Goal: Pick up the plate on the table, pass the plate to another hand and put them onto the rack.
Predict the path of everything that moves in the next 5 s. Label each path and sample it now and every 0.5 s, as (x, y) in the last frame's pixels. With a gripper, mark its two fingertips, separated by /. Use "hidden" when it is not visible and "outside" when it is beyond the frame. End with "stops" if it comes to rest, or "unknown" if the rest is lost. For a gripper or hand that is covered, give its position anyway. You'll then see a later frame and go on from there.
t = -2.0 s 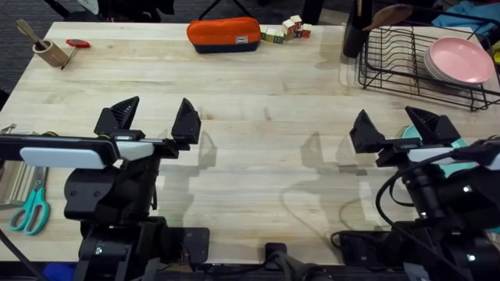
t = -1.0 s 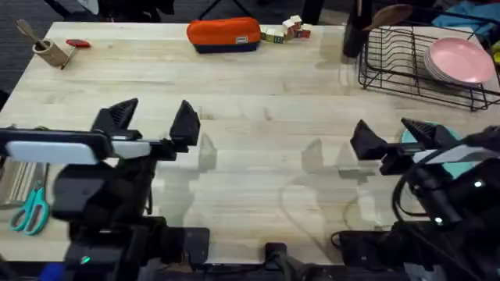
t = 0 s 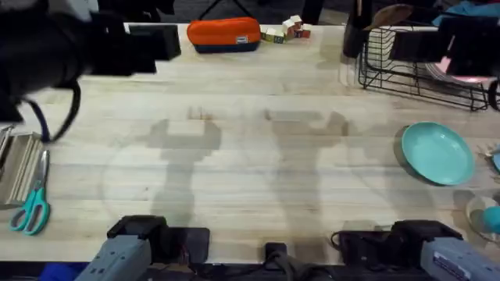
robot's left gripper: (104, 35)/(162, 36) (111, 38)/(166, 39) (123, 37)/(177, 40) (217, 45)/(263, 58) (287, 77)/(328, 98) (319, 95)/(359, 121) (345, 116)/(387, 138) (371, 129)/(415, 153) (385, 125)/(432, 149) (385, 127)/(430, 150) (390, 125)/(435, 147)
robot's right gripper: (399, 44)/(452, 46) (395, 49)/(446, 51) (396, 55)/(447, 57) (442, 59)/outside (452, 81)/outside (474, 77)/outside (497, 66)/outside (493, 69)/outside outside outside outside

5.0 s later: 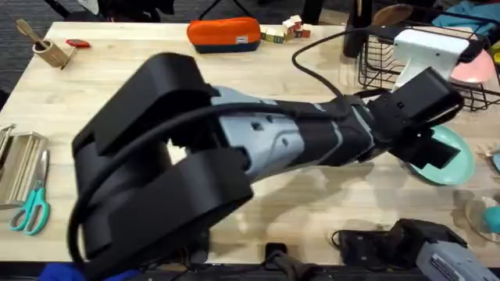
teal plate: (437, 153) (437, 153) (437, 153) (437, 153) (437, 153) (437, 153) (444, 155) (445, 165) (409, 140) (365, 123) (352, 118)
robot's left gripper: (390, 125)/(435, 147) (396, 131)/(440, 152) (403, 134)/(446, 156) (394, 140)/(433, 161) (393, 141)/(428, 160) (398, 144)/(420, 157) (404, 149)/(412, 154) (410, 149)/(411, 149) (384, 121)/(384, 121) (358, 92)/(358, 92) (346, 83)/(346, 83)

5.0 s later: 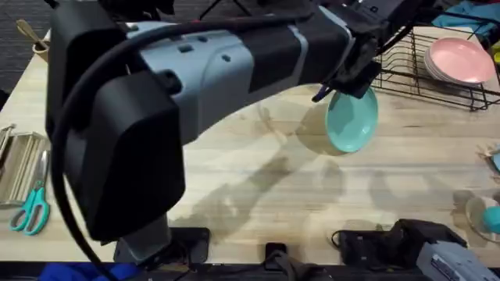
teal plate: (352, 118) (347, 116) (322, 105) (298, 93) (270, 101) (252, 110) (254, 99) (255, 89) (258, 79) (264, 72) (265, 73)
robot's left gripper: (346, 83)/(346, 83) (341, 80)/(341, 80) (316, 69)/(316, 69) (286, 57)/(286, 57) (256, 65)/(256, 65) (233, 77)/(233, 77) (202, 67)/(202, 67) (213, 62)/(213, 62) (220, 52)/(220, 52) (225, 52)/(225, 52) (225, 50)/(225, 50)
robot's right gripper: outside outside outside outside outside outside (448, 36)/(492, 52) (360, 36)/(398, 35) (341, 40)/(376, 41) (311, 57)/(345, 57) (298, 59)/(332, 58)

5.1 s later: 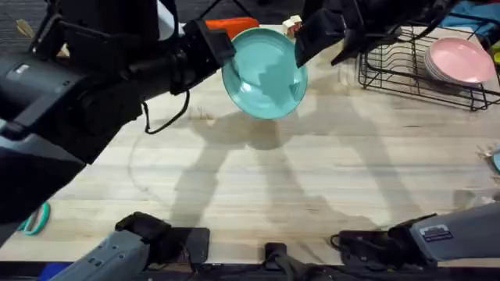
teal plate: (265, 73) (265, 73) (265, 73) (264, 72) (266, 72) (280, 65) (305, 42) (373, 2) hidden hidden hidden
robot's left gripper: (225, 51)/(225, 50) (225, 50)/(225, 50) (225, 50)/(225, 50) (226, 51)/(226, 51) (220, 55)/(232, 46) (207, 60)/(244, 38) (188, 39)/(234, 34) (173, 27)/(223, 26) stops
robot's right gripper: (298, 59)/(331, 57) (290, 66)/(321, 65) (287, 77)/(309, 75) (296, 76)/(297, 76) (298, 76)/(298, 76) (307, 71)/(307, 71) (342, 45)/(342, 45) outside outside outside outside

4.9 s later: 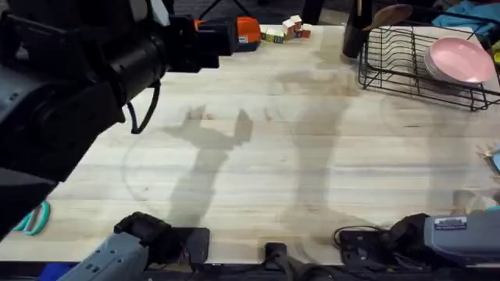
teal plate: hidden hidden hidden (432, 0) (428, 2) (423, 6) (418, 15) (415, 19) stops
robot's left gripper: (170, 27)/(220, 25) (170, 27)/(220, 25) (170, 27)/(220, 25) (170, 27)/(220, 26) (170, 27)/(220, 26) (170, 27)/(220, 26) (170, 27)/(220, 26) (170, 27)/(220, 26) (170, 27)/(220, 26) (164, 26)/(215, 24) (155, 24)/(207, 23)
robot's right gripper: outside outside outside outside outside outside (447, 1)/(447, 0) (441, 6)/outside outside outside outside

